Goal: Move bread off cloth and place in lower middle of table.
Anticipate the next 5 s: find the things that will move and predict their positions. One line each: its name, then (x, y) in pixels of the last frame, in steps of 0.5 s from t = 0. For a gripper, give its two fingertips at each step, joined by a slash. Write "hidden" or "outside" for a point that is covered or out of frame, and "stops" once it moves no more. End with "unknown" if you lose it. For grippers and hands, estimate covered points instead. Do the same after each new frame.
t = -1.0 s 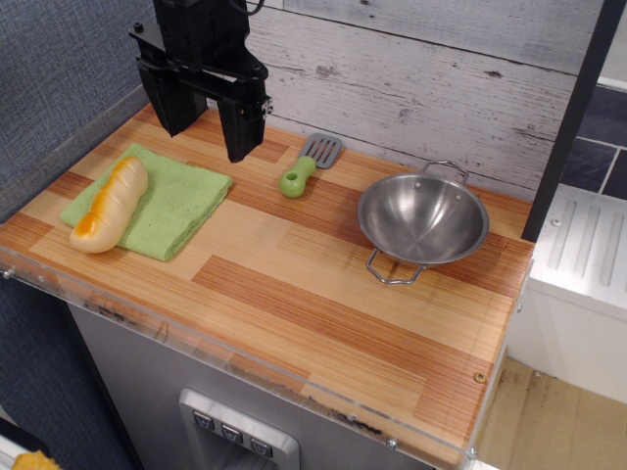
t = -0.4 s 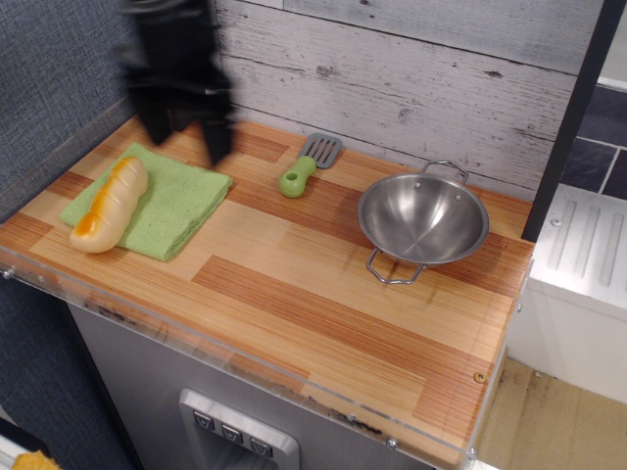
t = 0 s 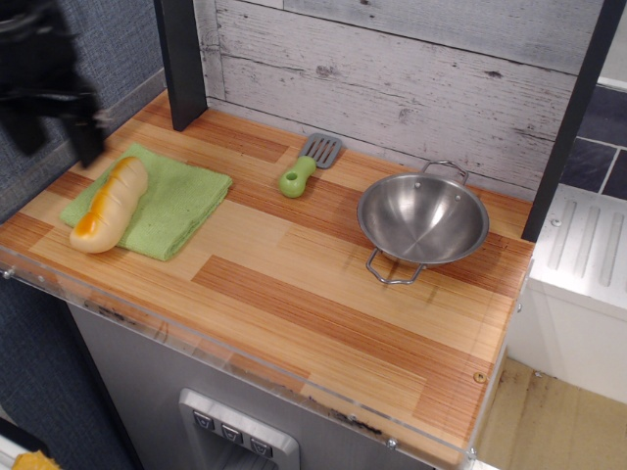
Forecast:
toy bread loaf: (111, 206) (111, 206) (111, 206) (106, 202) (101, 197) (95, 204) (89, 218) stops
black robot gripper: (29, 152)/(88, 164) (29, 187)/(83, 204) (29, 177)/(87, 196) (42, 197)/(94, 215) (54, 217)/(101, 234) (55, 221)/(99, 237) (48, 213)/(92, 229) (43, 218)/(91, 235) (37, 223)/(89, 241) (39, 223)/(95, 242) (43, 231)/(94, 248)

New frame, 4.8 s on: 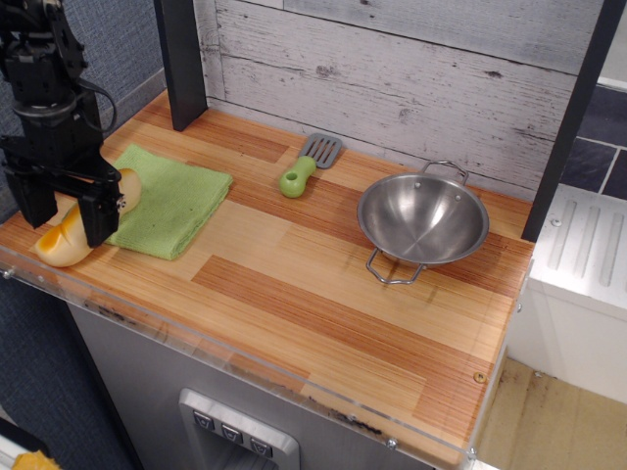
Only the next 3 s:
toy bread loaf: (89, 218) (95, 222) (136, 247) (178, 271) (219, 296) (251, 281) (261, 300)
black robot gripper: (38, 226)/(97, 246) (56, 241)/(99, 255) (98, 265)/(143, 280) (140, 288)/(186, 306) (182, 312)/(230, 331) (219, 294)/(264, 310) (207, 270)/(275, 297)

